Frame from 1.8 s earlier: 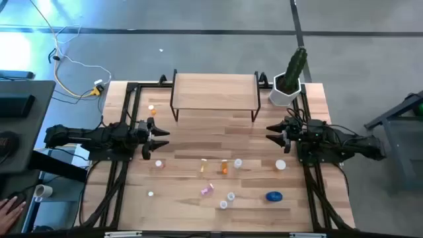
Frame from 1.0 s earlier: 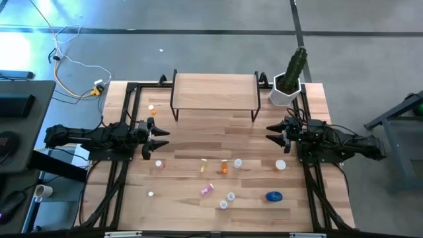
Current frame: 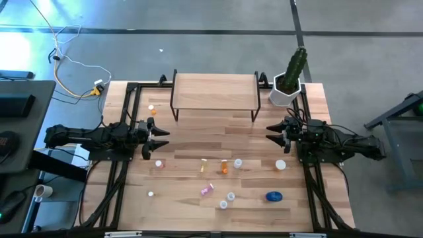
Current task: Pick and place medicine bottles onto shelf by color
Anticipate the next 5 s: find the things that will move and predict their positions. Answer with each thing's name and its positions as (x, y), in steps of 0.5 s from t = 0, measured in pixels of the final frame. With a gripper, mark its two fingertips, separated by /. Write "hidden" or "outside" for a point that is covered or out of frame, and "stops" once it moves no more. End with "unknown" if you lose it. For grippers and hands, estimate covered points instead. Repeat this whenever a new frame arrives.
robot's left gripper: (170, 135)/(169, 143) (170, 135)/(169, 143) (170, 135)/(169, 141) (170, 136)/(169, 140) (167, 137)/(165, 143) (163, 135)/(160, 142) (162, 146)/(160, 154) (158, 153)/(157, 161) (157, 158)/(156, 166) (157, 158)/(157, 166) (159, 157)/(160, 165)

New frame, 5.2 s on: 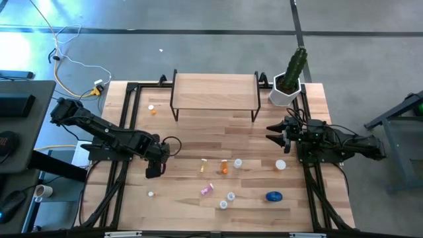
pink bottle with white cap: (160, 164) hidden hidden hidden hidden (185, 104) (181, 83) (181, 77) hidden (177, 80) (178, 80)
robot's left gripper: (159, 157)/(160, 165) (159, 159)/(159, 164) (159, 160)/(159, 164) (163, 162)/(163, 166) (179, 136)/(181, 140) (179, 88)/(181, 91) (179, 74)/(181, 76) (174, 66)/(177, 70) (174, 63)/(180, 69) (179, 72)/(184, 78) (180, 75)/(186, 80)

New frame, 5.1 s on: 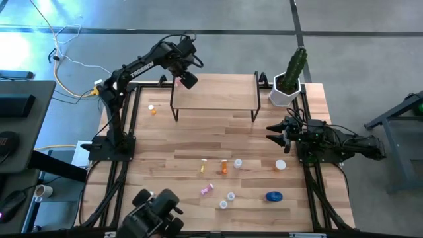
pink bottle with white cap: (178, 80) (178, 81) (178, 84) (178, 84) hidden hidden hidden hidden hidden hidden (244, 161)
robot's left gripper: (180, 75)/(185, 81) (179, 78)/(184, 83) (181, 82)/(184, 86) (184, 84)/(186, 86) (194, 90)/(195, 94) (208, 110)/(208, 114) (213, 143)/(212, 147) (215, 167)/(214, 172) (221, 175)/(218, 179) (236, 167)/(233, 169) (246, 164)/(243, 166)
robot's right gripper: (265, 136)/(266, 129) (265, 136)/(266, 129) (265, 136)/(266, 129) (265, 136)/(266, 129) (265, 136)/(266, 129) (265, 136)/(266, 129) (265, 136)/(266, 129) (265, 135)/(266, 129) (269, 128)/(266, 127) (282, 114)/(275, 116) (271, 122)/(265, 122)

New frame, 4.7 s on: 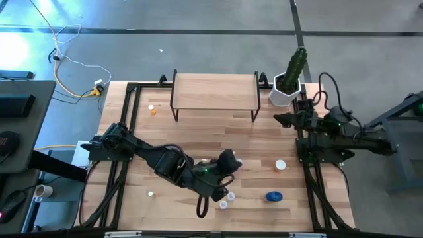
pink bottle with white cap: hidden (244, 161) (246, 164) (247, 166) (247, 166) (246, 165) (246, 164) (241, 148) (238, 127) (237, 108) (237, 91)
robot's left gripper: (241, 163)/(238, 165) (251, 169)/(249, 169) (254, 171)/(251, 172) (254, 171)/(251, 172) (253, 171)/(251, 172) (253, 169)/(250, 169) (253, 167)/(248, 171) (249, 163)/(245, 170) (246, 149)/(248, 161) (235, 132)/(240, 143) (206, 110)/(213, 119)
robot's right gripper: (278, 115)/(272, 116) (265, 129)/(259, 129) (256, 151)/(249, 149) (247, 163)/(240, 161) (243, 163)/(240, 162) (243, 163)/(240, 162) (242, 162)/(240, 161) (238, 149)/(236, 148) (234, 130)/(232, 129) (234, 107)/(232, 105) (234, 90)/(234, 86)

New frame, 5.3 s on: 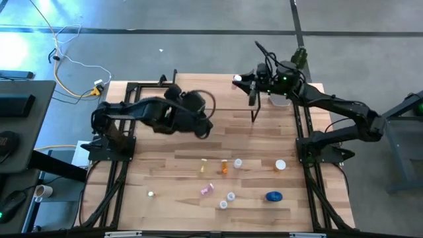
pink bottle with white cap: (236, 82) (234, 75) (234, 71) (234, 74) (233, 79) (233, 82) stops
robot's left gripper: (196, 97)/(203, 105) (205, 96)/(208, 103) (202, 95)/(205, 100) (199, 89)/(201, 95) (201, 87)/(202, 93) (200, 86)/(202, 93) (200, 86)/(202, 93) (200, 86)/(202, 92) (191, 82)/(195, 90) (180, 94)/(183, 102) (169, 126)/(169, 134)
robot's right gripper: (232, 81)/(234, 77) (229, 74)/(231, 71) (231, 71)/(233, 68) (228, 77)/(231, 74) (229, 81)/(231, 79) (229, 83)/(232, 80) (230, 84)/(233, 81) (229, 84)/(233, 80) (227, 78)/(232, 74) (226, 65)/(232, 61) (227, 61)/(232, 56)

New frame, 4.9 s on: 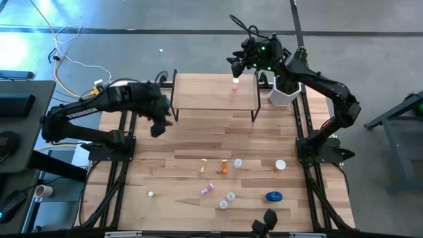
small yellow bottle with white cap: (152, 194) (152, 194) (152, 194) (152, 194) (152, 194) hidden hidden hidden (174, 171) (198, 142) (211, 124)
robot's left gripper: (171, 118)/(172, 126) (161, 150)/(161, 158) (150, 174)/(150, 183) (148, 186)/(149, 195) (150, 189)/(151, 198) (151, 188)/(152, 197) (150, 192)/(151, 195) (155, 191)/(155, 194) (174, 168)/(174, 172) (196, 139)/(195, 143) (208, 119)/(207, 123)
robot's right gripper: (227, 59)/(232, 54) (228, 68)/(233, 63) (224, 74)/(229, 69) (223, 77)/(227, 71) (223, 77)/(227, 71) (223, 77)/(227, 71) (223, 77)/(227, 72) (222, 77)/(226, 72) (220, 94)/(220, 89) (220, 107)/(218, 102) (223, 111)/(220, 107)

